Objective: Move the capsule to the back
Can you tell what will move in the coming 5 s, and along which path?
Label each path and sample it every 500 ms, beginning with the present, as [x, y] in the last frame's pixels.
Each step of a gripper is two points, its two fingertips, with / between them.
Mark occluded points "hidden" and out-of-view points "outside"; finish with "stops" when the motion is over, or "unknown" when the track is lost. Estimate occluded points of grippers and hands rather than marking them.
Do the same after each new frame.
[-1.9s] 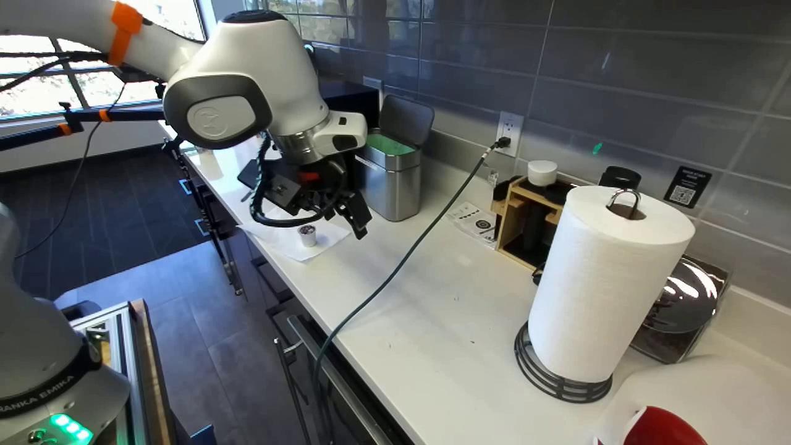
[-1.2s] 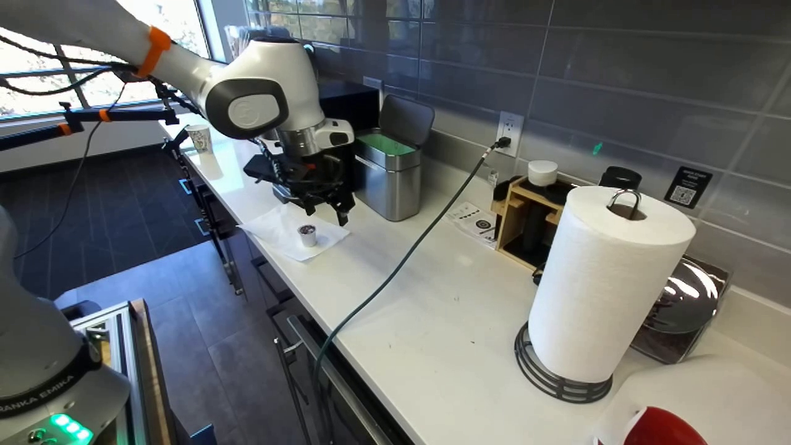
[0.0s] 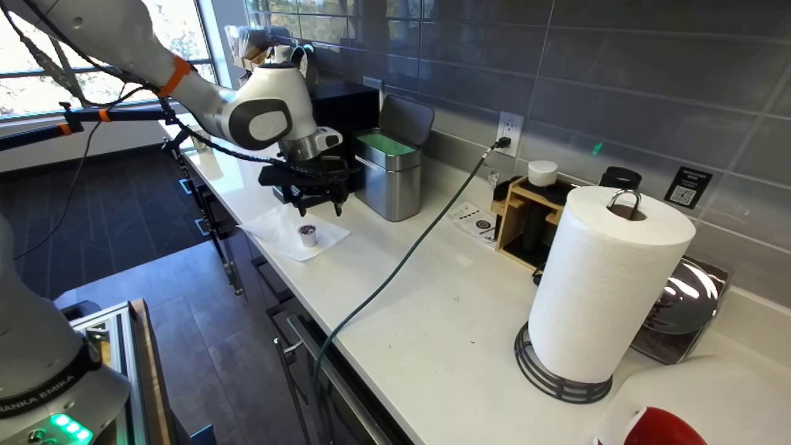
white coffee capsule: [308, 235] [308, 235] [308, 235] [308, 235] [309, 234] [312, 213] [325, 202] [342, 199] [349, 201] [349, 211] [349, 214]
gripper: [338, 214]/[305, 215] [322, 223]/[289, 223] [323, 229]/[289, 229] [323, 233]/[292, 232] [316, 236]/[299, 236] [314, 227]/[305, 227] [336, 199]/[329, 200] [350, 205]/[343, 205] [355, 207]/[350, 207] [358, 212]/[340, 211] [361, 206]/[335, 204]

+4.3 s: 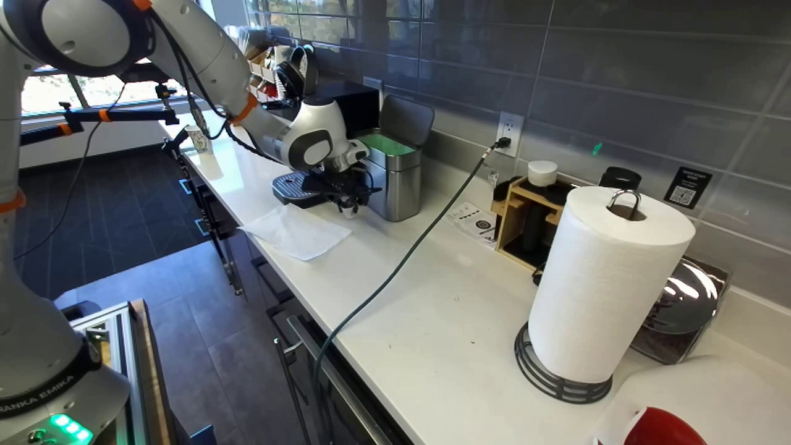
white paper towel sheet: [295, 231] [295, 231] [295, 231] [295, 231] [295, 231] [295, 231] [295, 231] [296, 232] [299, 233] [302, 235] [310, 239]
gripper: [357, 212]/[343, 211] [361, 209]/[334, 207] [352, 208]/[325, 207] [324, 227]/[291, 228] [324, 231]/[290, 234] [324, 228]/[292, 228] [324, 232]/[294, 227] [322, 244]/[294, 238] [320, 243]/[304, 240] [318, 245]/[315, 244] [318, 251]/[316, 250]

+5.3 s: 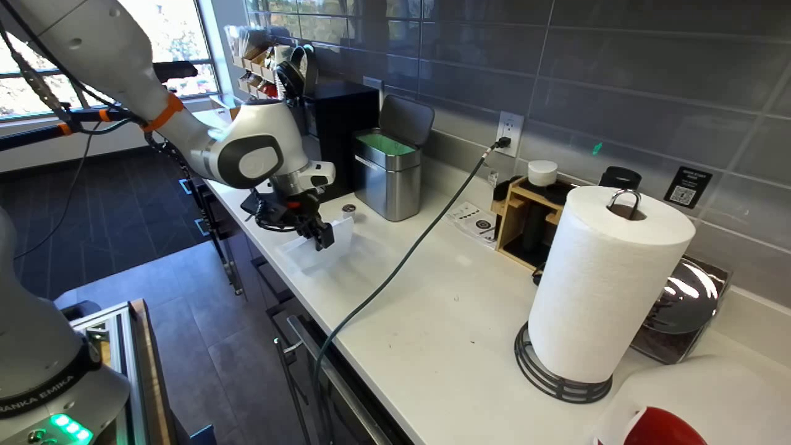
white paper towel sheet: [316, 244] [324, 244] [320, 242] [328, 231] [360, 198] [375, 200] [396, 224] [425, 281] [446, 328] [447, 346] [448, 365]
gripper: [322, 251]/[320, 250] [325, 245]/[323, 244] [313, 240]/[312, 239] [319, 224]/[319, 223] [339, 179]/[340, 179] [367, 177]/[368, 178] [384, 193]/[385, 194] [420, 260]/[420, 259] [439, 302]/[438, 301] [439, 319]/[438, 316] [439, 332]/[438, 330]

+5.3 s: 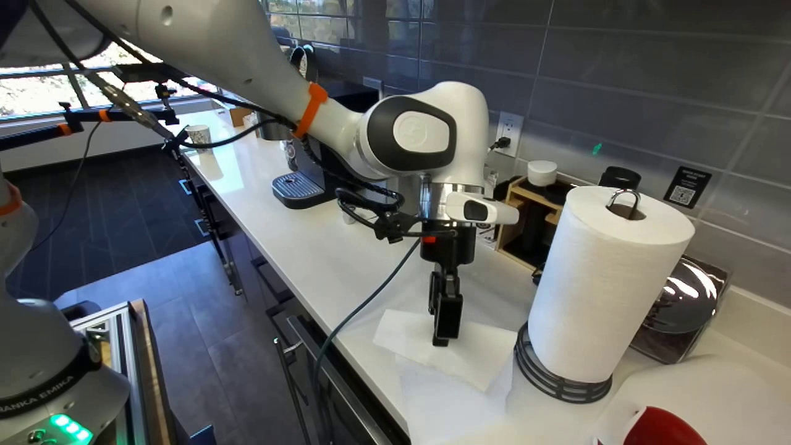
white paper towel sheet: [449, 377] [438, 385] [429, 388] [422, 384] [411, 362] [410, 337] [424, 333] [444, 355] [464, 370] [483, 386] [464, 352]
gripper: [441, 352]/[440, 349] [433, 361]/[432, 358] [421, 367]/[420, 363] [414, 354]/[413, 350] [406, 344]/[406, 340] [404, 313]/[403, 310] [419, 297]/[419, 294] [433, 337]/[433, 333] [438, 343]/[437, 339] [458, 359]/[455, 355] [443, 325]/[440, 322]

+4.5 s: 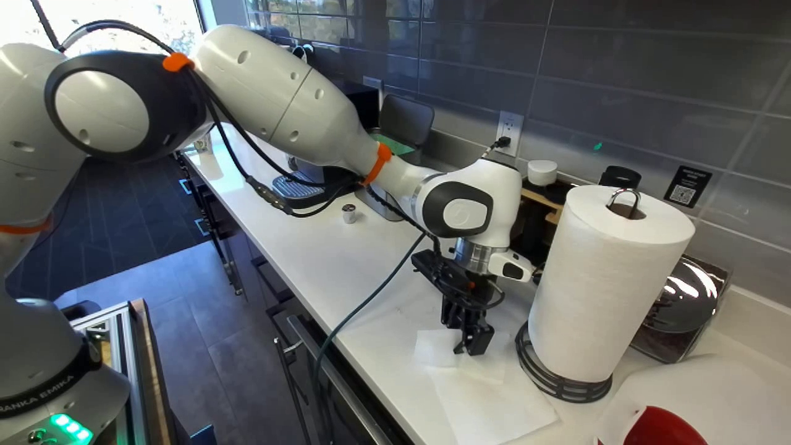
white paper towel sheet: [484, 387] [462, 349] [452, 329] [448, 340] [404, 359] [386, 354] [389, 342] [399, 333] [394, 334] [419, 324] [449, 313]
gripper: [458, 358]/[456, 355] [441, 322]/[438, 320] [423, 307]/[420, 304] [442, 310]/[439, 307] [390, 338]/[388, 335] [377, 324]/[376, 320] [379, 308]/[379, 304] [399, 308]/[400, 305] [402, 313]/[405, 311] [423, 300]/[426, 298] [455, 291]/[458, 289]

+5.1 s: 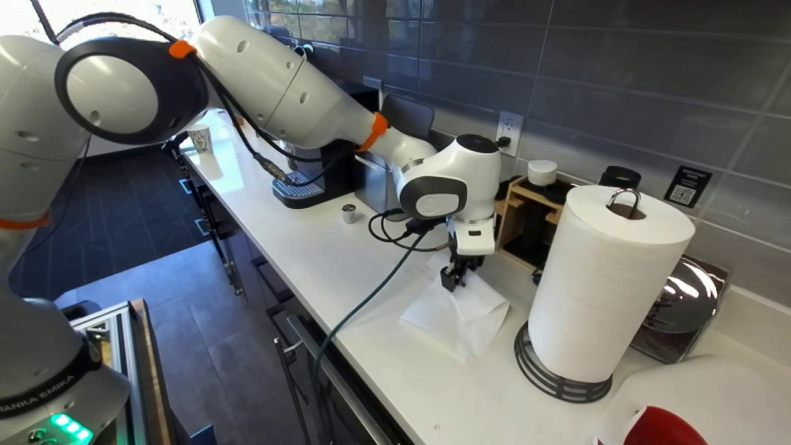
white paper towel sheet: [457, 310] [438, 320] [422, 336] [420, 370] [418, 392] [435, 388] [458, 391] [467, 374] [468, 341] [468, 315] [469, 313]
gripper: [460, 289]/[462, 287] [442, 293]/[444, 291] [404, 301]/[408, 299] [398, 325]/[403, 324] [407, 356]/[411, 355] [422, 350]/[427, 349] [452, 353]/[454, 350] [451, 349]/[451, 346] [450, 318]/[450, 315] [450, 291]/[449, 288] [462, 299]/[459, 287]

